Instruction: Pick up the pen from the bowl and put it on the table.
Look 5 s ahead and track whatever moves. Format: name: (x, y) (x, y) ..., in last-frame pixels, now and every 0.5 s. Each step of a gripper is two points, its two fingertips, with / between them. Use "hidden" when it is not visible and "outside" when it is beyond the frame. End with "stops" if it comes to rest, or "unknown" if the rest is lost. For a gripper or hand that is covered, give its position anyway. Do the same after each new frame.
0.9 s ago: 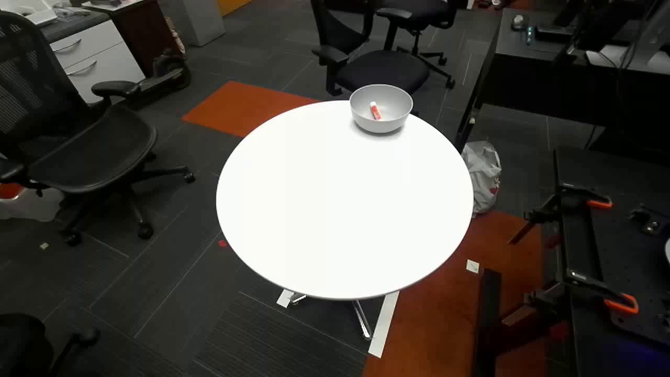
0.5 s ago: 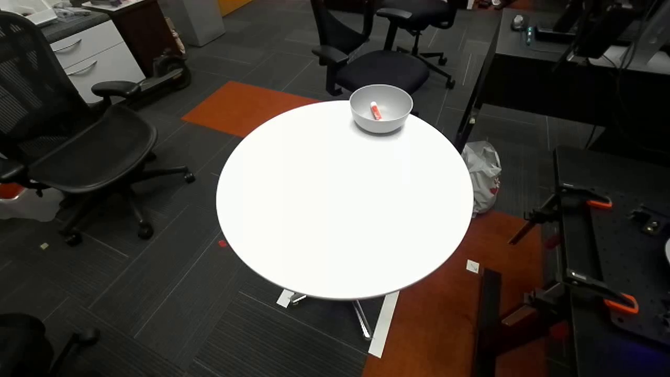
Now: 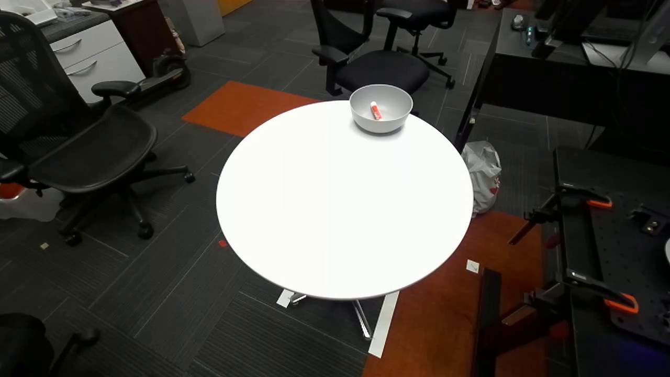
red and white marker pen: (376, 111) (376, 111) (376, 111) (376, 111) (376, 111) (376, 111) (376, 111) (374, 110) (374, 100) (371, 78) (381, 106)
gripper: (540, 18)/(539, 54) (476, 12)/(463, 37) (420, 38)/(398, 52) (401, 62)/(375, 71) (395, 90)/(369, 100) (392, 103)/(367, 113) (386, 112)/(366, 119) (378, 115)/(372, 117) (373, 98)/(367, 100) (367, 71)/(361, 74) (373, 98)/(368, 102)

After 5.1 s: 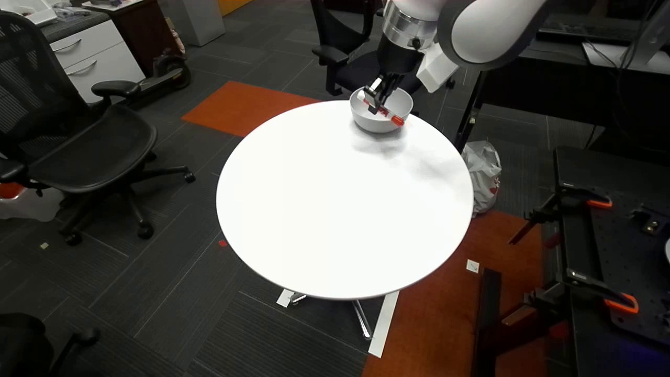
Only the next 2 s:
red and white marker pen: (382, 110) (397, 141) (401, 156) (397, 163) (396, 164)
gripper: (376, 105)/(372, 109) (395, 140)/(391, 145) (398, 153)/(394, 158) (397, 147)/(387, 159) (396, 117)/(377, 138)

